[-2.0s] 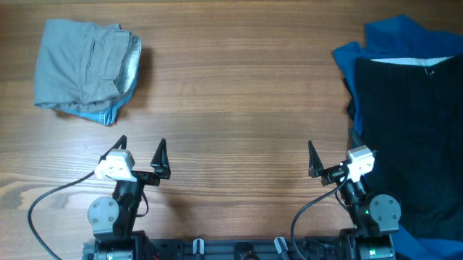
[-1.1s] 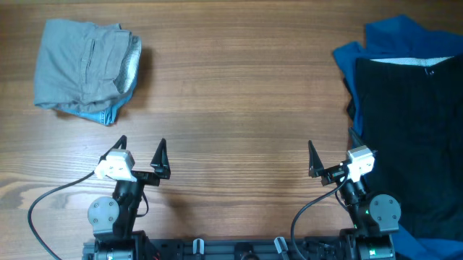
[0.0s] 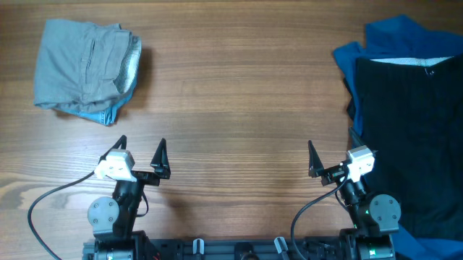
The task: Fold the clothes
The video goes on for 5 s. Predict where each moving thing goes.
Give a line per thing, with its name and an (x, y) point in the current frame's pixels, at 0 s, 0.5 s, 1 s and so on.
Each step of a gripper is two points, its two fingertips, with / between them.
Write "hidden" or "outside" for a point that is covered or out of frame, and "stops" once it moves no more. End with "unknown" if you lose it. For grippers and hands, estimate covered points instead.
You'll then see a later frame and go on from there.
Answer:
black shorts: (418, 148) (418, 148) (418, 148) (418, 148) (418, 148) (418, 148) (418, 148) (389, 146) (341, 142) (302, 139) (302, 139)
robot's left gripper: (126, 136)/(163, 140) (126, 132)/(164, 139) (122, 124)/(157, 122) (134, 106)/(165, 98) (141, 106)/(170, 96) (143, 107)/(172, 96) (143, 104)/(171, 93) (118, 77)/(152, 70) (49, 95)/(86, 77) (191, 76)/(219, 83) (246, 102)/(258, 110)
robot's right gripper: (310, 142)/(348, 129) (312, 140)/(343, 131) (310, 119)/(339, 113) (333, 58)/(361, 68) (354, 78)/(374, 86) (356, 87)/(370, 90) (363, 89)/(365, 90) (373, 54)/(373, 54) (181, 145)/(200, 122) (307, 64)/(333, 73) (302, 75)/(327, 84)

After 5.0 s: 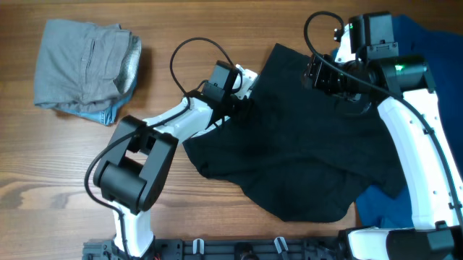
black shorts: (302, 139) (302, 139) (302, 139) (269, 126) (224, 108) (225, 108) (226, 107) (228, 103) (228, 103) (237, 99) (241, 97)
robot's left gripper: (246, 102)/(258, 110) (236, 84)/(236, 84) (232, 89)/(254, 101) (244, 96)/(244, 96) (153, 77)/(169, 76) (185, 80)/(188, 80) (178, 79)/(195, 81) (174, 73)/(199, 76) (158, 80)/(185, 81) (163, 105)/(189, 106) (167, 109)/(192, 110)
robot's right gripper: (302, 75)/(327, 84) (302, 75)/(328, 83) (302, 75)/(328, 83) (303, 76)/(329, 85) (303, 78)/(329, 85) (323, 73)/(341, 83) (323, 56)/(324, 56) (329, 37)/(353, 46) (300, 116)/(317, 123) (324, 106)/(325, 106) (322, 89)/(339, 98)

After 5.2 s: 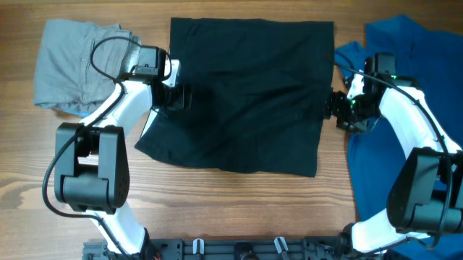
black shorts: (241, 97) (241, 97) (241, 97) (240, 97) (239, 97) (239, 97) (239, 97) (235, 97) (231, 97) (232, 94) (233, 91)
robot's left gripper: (168, 100)/(193, 101) (168, 82)/(187, 83) (165, 69)/(171, 68) (169, 80)/(185, 79) (175, 77)/(176, 77) (159, 61)/(166, 59) (178, 77)/(180, 77) (165, 55)/(165, 55) (159, 51)/(159, 51) (150, 49)/(167, 45) (129, 111)/(154, 104)
robot's right gripper: (319, 115)/(337, 125) (308, 136)/(326, 144) (311, 116)/(330, 123) (318, 104)/(338, 111) (324, 100)/(343, 108) (328, 107)/(329, 107) (326, 113)/(336, 117) (326, 118)/(327, 118) (318, 103)/(332, 108) (325, 81)/(341, 89) (296, 159)/(318, 168)

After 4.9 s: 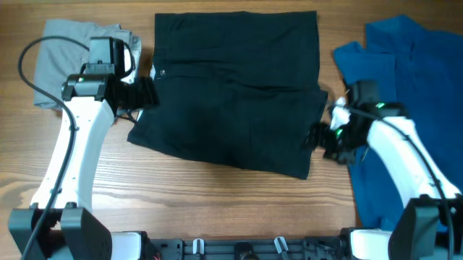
black shorts: (233, 91) (235, 91) (236, 92) (235, 96) (235, 99) (233, 101) (230, 101) (226, 102) (228, 105) (232, 109) (237, 112)
robot's left gripper: (130, 98)/(156, 92) (125, 142)/(148, 130) (147, 165)/(147, 165) (129, 159)/(129, 159) (143, 112)/(143, 111) (127, 134)/(155, 118) (147, 141)/(172, 129) (153, 140)/(153, 140) (147, 143)/(156, 136) (147, 92)/(156, 88) (151, 95)/(159, 92)
robot's right gripper: (303, 146)/(324, 155) (300, 178)/(301, 178) (321, 167)/(321, 167) (353, 93)/(354, 93) (308, 38)/(309, 38) (319, 85)/(342, 102) (312, 103)/(332, 116) (311, 105)/(323, 113) (334, 126)/(349, 137) (298, 63)/(318, 66) (293, 69)/(297, 70)

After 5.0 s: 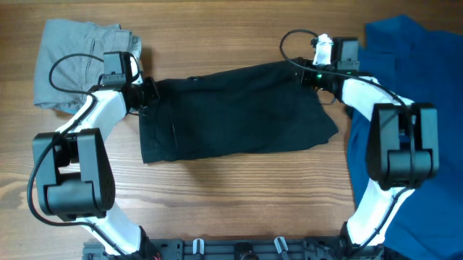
black shorts: (237, 113) (249, 108) (249, 108) (244, 123) (220, 126) (197, 129) (203, 124) (243, 119) (249, 108) (249, 106) (247, 112)
robot's left gripper: (151, 95)/(159, 92) (149, 89)/(164, 83) (154, 105)/(180, 96) (169, 127)/(170, 126) (175, 83)/(176, 83) (186, 82)/(217, 82) (172, 130)/(177, 128) (179, 118)/(181, 118) (187, 103)/(190, 101) (191, 132)/(209, 121) (205, 138)/(215, 133)
robot's right gripper: (291, 69)/(300, 70) (316, 68)/(325, 72) (302, 112)/(308, 114) (305, 131)/(309, 132) (311, 123)/(315, 125) (299, 118)/(309, 119) (242, 113)/(242, 113) (280, 108)/(283, 108) (283, 98)/(286, 98) (298, 139)/(299, 139) (297, 107)/(297, 107)

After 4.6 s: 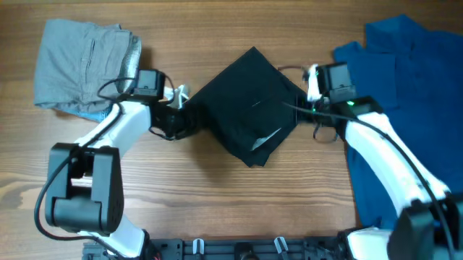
black shorts: (249, 106) (246, 114) (216, 88) (179, 53) (141, 18) (96, 41) (94, 44) (93, 50) (85, 62) (91, 71) (96, 74)
robot's left gripper: (200, 130)/(212, 124) (190, 136)/(207, 127) (190, 139)/(213, 123) (236, 123)/(238, 122) (136, 5)/(137, 5) (76, 67)/(80, 50) (82, 77)/(97, 59) (95, 56)/(95, 55) (74, 93)/(83, 73) (75, 50)/(75, 50) (103, 45)/(113, 37)
robot's right gripper: (296, 109)/(299, 109) (294, 122)/(294, 122) (281, 123)/(282, 123) (279, 123)/(279, 123) (291, 109)/(291, 109) (290, 107)/(291, 107) (289, 105)/(291, 105) stops

